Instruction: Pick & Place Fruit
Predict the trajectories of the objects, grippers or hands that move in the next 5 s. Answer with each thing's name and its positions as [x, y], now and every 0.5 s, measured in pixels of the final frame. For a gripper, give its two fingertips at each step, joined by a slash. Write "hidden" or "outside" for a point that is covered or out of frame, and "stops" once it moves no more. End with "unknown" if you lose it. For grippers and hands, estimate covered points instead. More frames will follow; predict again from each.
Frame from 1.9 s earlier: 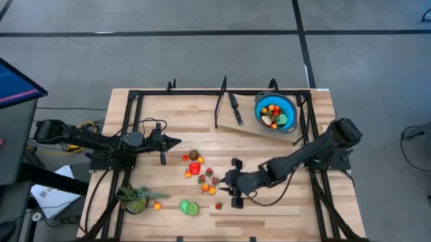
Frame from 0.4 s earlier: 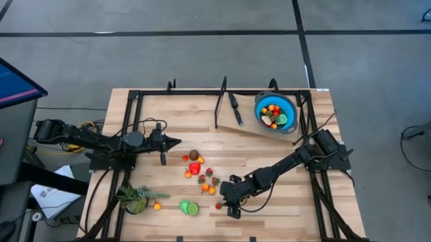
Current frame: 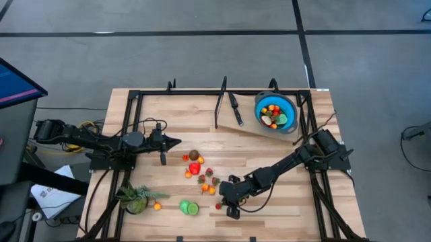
red strawberry: [219, 206] [219, 206] [217, 205] hidden hidden hidden [271, 108] [271, 109] [272, 108] hidden hidden
robot's right gripper: [222, 205]/[223, 202] [222, 203]/[222, 203] [220, 202]/[220, 202] [233, 171]/[233, 171] [261, 128]/[261, 128] [273, 105]/[273, 105] [276, 106]/[276, 106] [280, 107]/[280, 107] [279, 109]/[281, 106] [265, 113]/[265, 110] [238, 138]/[238, 138]

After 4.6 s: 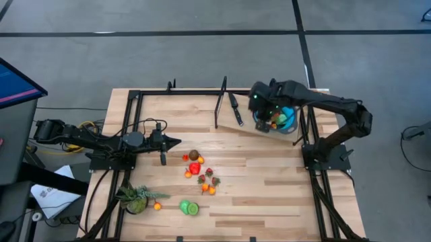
robot's right gripper: [258, 117]/[259, 115] [234, 143]/[234, 143] [224, 158]/[224, 157] [218, 169]/[218, 158] [209, 178]/[210, 169] [215, 186]/[216, 178] [218, 185]/[218, 177] stops

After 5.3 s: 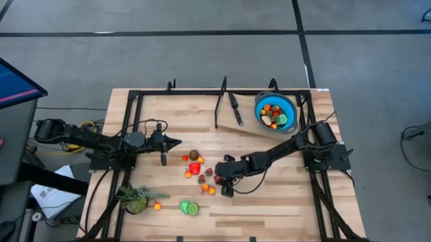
red strawberry: [218, 179] [224, 166] [248, 133] [262, 117] [270, 108] hidden [272, 107] stops
robot's left gripper: [182, 142]/[182, 142] [182, 142]/[182, 142] [182, 142]/[182, 142] [182, 142]/[182, 142] [182, 142]/[182, 142] [182, 142]/[182, 142] [182, 143]/[182, 143] [181, 151]/[181, 151] [186, 157]/[186, 157] [186, 163]/[186, 163] [180, 161]/[180, 161]
robot's right gripper: [216, 182]/[217, 177] [222, 170]/[223, 165] [246, 139]/[248, 134] [263, 114]/[266, 109] [271, 103]/[276, 95] [244, 112]/[244, 110] [220, 132]/[220, 131] [217, 144]/[217, 144] [217, 137]/[217, 137] stops

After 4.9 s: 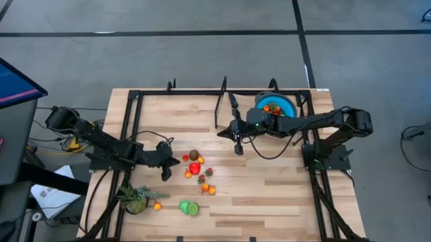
small red-orange fruit: [185, 158] [185, 158] [185, 158] [185, 158] [185, 159] [185, 158] [186, 143] [184, 132] [184, 126] [193, 128] [197, 128]
robot's left gripper: [179, 162]/[179, 162] [179, 154]/[181, 160] [179, 152]/[180, 163] [185, 154]/[187, 164] [186, 156]/[188, 162] [187, 156]/[188, 161] [189, 142]/[191, 147] [184, 125]/[185, 128] [188, 126]/[188, 128] [198, 125]/[199, 129] [201, 126]/[201, 129]
robot's right gripper: [217, 135]/[217, 135] [217, 135]/[217, 135] [217, 135]/[217, 135] [217, 135]/[217, 135] [217, 135]/[217, 135] [217, 135]/[217, 135] [217, 134]/[217, 134] [214, 130]/[214, 130] [213, 139]/[212, 128] [213, 142]/[212, 128] [211, 145]/[210, 131]

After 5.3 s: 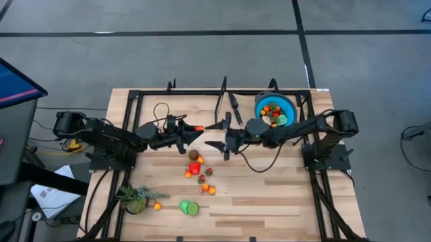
robot's left gripper: [203, 128]/[204, 131] [204, 128]/[204, 131] [204, 128]/[204, 131] [203, 128]/[204, 132] [203, 126]/[204, 132] [191, 113]/[192, 123] [181, 116]/[182, 124] [181, 117]/[182, 124] [181, 117]/[182, 124] [185, 127]/[185, 134] [193, 142]/[194, 149]
robot's right gripper: [205, 143]/[205, 130] [193, 140]/[195, 127] [193, 135]/[194, 127] [193, 133]/[194, 128] [194, 133]/[194, 129] [198, 126]/[199, 122] [232, 113]/[234, 110] [264, 111]/[267, 109] [264, 115]/[271, 108] [241, 133]/[241, 130] [234, 140]/[234, 139]

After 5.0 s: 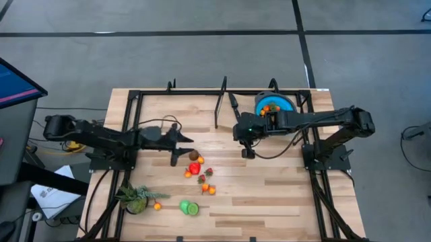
robot's right gripper: [234, 140]/[234, 139] [235, 140]/[235, 140] [233, 140]/[233, 140] [219, 143]/[219, 142] [215, 144]/[215, 144] [215, 145]/[215, 145] [213, 145]/[213, 145] [215, 141]/[215, 141] [211, 138]/[211, 138] [206, 131]/[206, 131] [212, 128]/[212, 128]

